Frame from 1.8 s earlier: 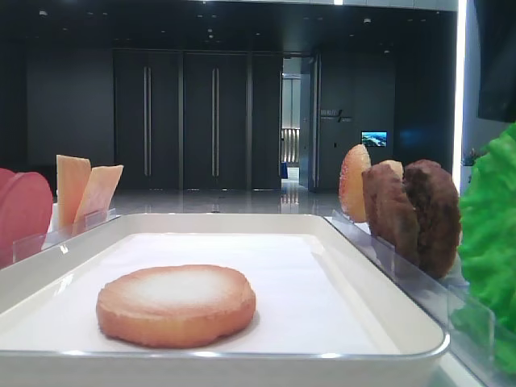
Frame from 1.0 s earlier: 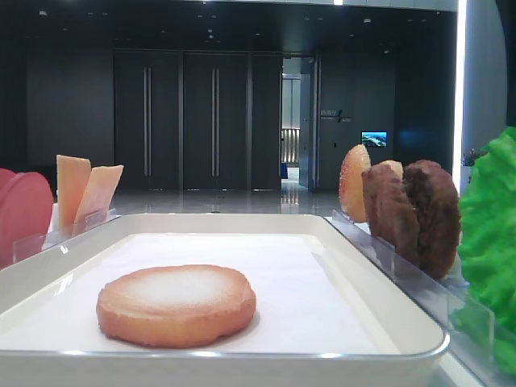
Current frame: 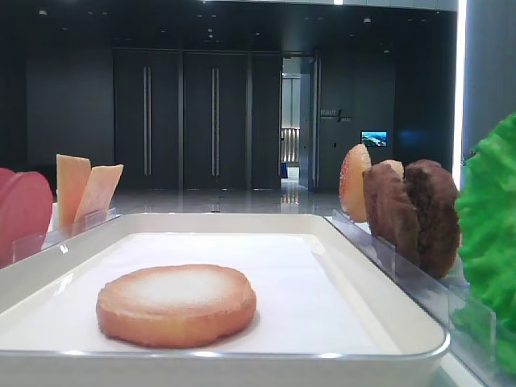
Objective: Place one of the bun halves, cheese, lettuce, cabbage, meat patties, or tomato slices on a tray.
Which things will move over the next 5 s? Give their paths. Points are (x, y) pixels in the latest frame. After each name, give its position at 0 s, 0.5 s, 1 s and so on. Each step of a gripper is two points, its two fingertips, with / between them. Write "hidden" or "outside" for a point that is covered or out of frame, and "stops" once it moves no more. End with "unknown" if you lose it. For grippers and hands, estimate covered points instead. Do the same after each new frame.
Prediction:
green lettuce leaf: (511, 214) (509, 193) (502, 139) (372, 49) (231, 18) (103, 26) (34, 69) (61, 124) (89, 180) (116, 224) (138, 228)
black robot gripper: outside outside outside outside outside outside outside outside outside (138, 144)/(154, 155) (172, 158)/(187, 167)

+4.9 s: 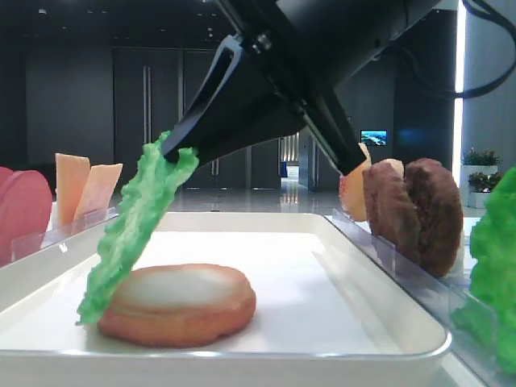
green lettuce leaf: (135, 226) (152, 241) (172, 252) (178, 260) (181, 271) (184, 282) stops
black robot gripper: (167, 154)/(182, 164) (196, 178)/(212, 183) (224, 201)/(239, 203) (222, 201)/(257, 215) (235, 134)/(287, 165) (256, 52)/(322, 100) outside outside outside outside outside

